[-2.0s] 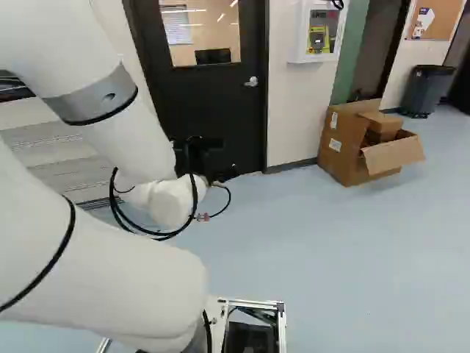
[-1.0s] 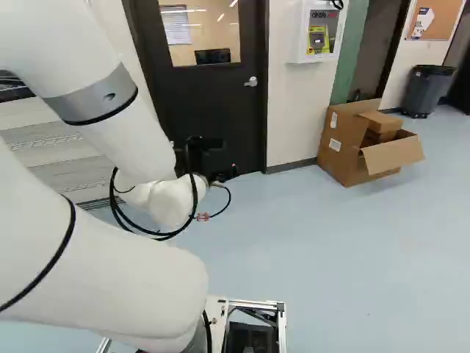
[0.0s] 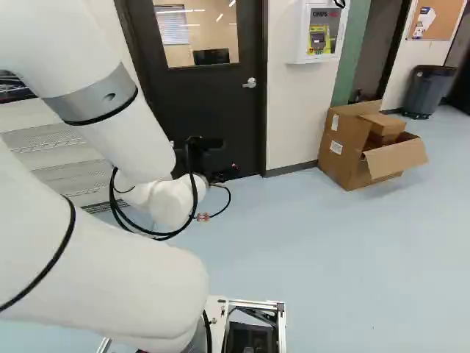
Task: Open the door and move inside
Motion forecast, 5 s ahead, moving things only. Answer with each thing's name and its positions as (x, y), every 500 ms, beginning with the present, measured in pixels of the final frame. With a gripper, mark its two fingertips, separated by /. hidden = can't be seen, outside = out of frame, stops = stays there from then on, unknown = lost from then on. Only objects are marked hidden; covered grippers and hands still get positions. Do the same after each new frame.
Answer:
black door with window and lever handle: (203, 88) (199, 90) (194, 93) (188, 95) (181, 99) (174, 101) (180, 103) (192, 103) (197, 105) (194, 107) (188, 109)

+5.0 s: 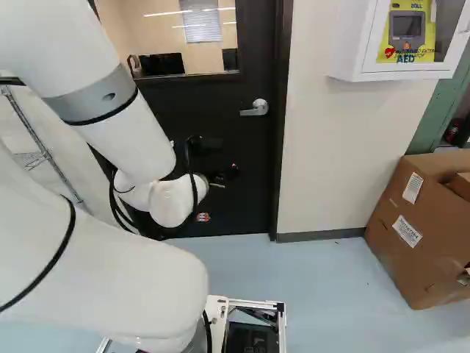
robot gripper: (192, 166)/(234, 165) (193, 166)/(234, 164) (193, 162)/(234, 161) (193, 154)/(234, 152) (194, 142)/(234, 141) (195, 130)/(235, 129) (197, 118)/(236, 118) (199, 108)/(237, 108) (202, 105)/(238, 105) (205, 103)/(239, 103) (207, 103)/(240, 103)

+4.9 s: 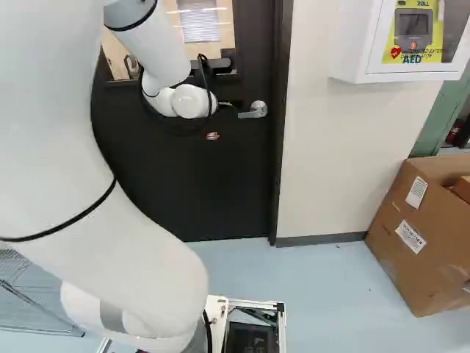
robot gripper: (206, 101)/(239, 101) (209, 109)/(241, 109) (210, 116)/(241, 116) (212, 123)/(241, 124) (212, 130)/(241, 131) (211, 132)/(242, 133) (211, 130)/(244, 131) (210, 123)/(245, 124) (212, 115)/(246, 115) (214, 106)/(248, 106) (217, 98)/(250, 97)

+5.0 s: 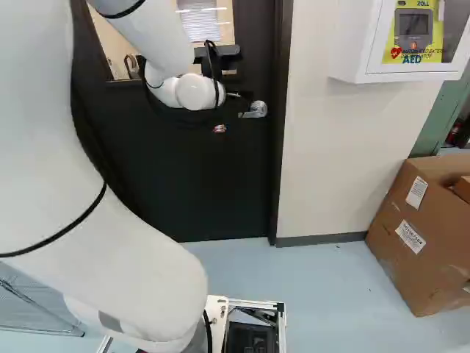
robot gripper: (217, 98)/(250, 97) (222, 105)/(253, 104) (223, 112)/(253, 111) (224, 119)/(253, 118) (224, 123)/(253, 124) (224, 126)/(253, 129) (225, 129)/(253, 133) (223, 127)/(250, 132) (220, 124)/(246, 130) (217, 122)/(242, 128) (214, 120)/(238, 125)

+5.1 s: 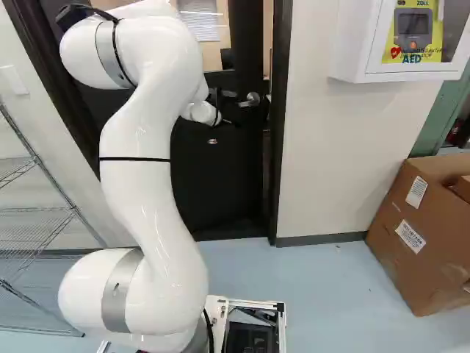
black door with window and lever handle: (178, 105) (176, 103) (173, 102) (170, 101) stops
robot gripper: (213, 120)/(237, 125) (206, 118)/(229, 122) (199, 117)/(222, 119) (198, 116)/(220, 118) (196, 118)/(219, 118) (196, 120)/(220, 119) (196, 124)/(221, 121) (195, 129)/(222, 123) (196, 133)/(224, 126) (197, 138)/(226, 129) (199, 142)/(229, 133)

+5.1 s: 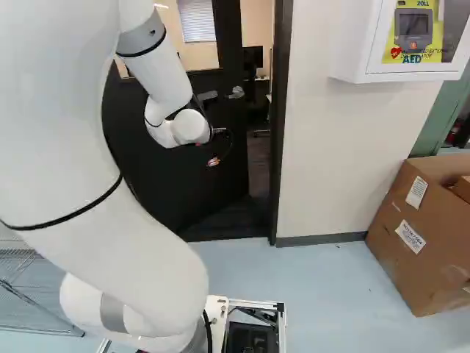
black door with window and lever handle: (169, 100) (169, 100) (169, 100) (168, 101) (165, 102) (164, 104) (162, 107) (160, 109) (159, 112) (158, 115) (157, 118)

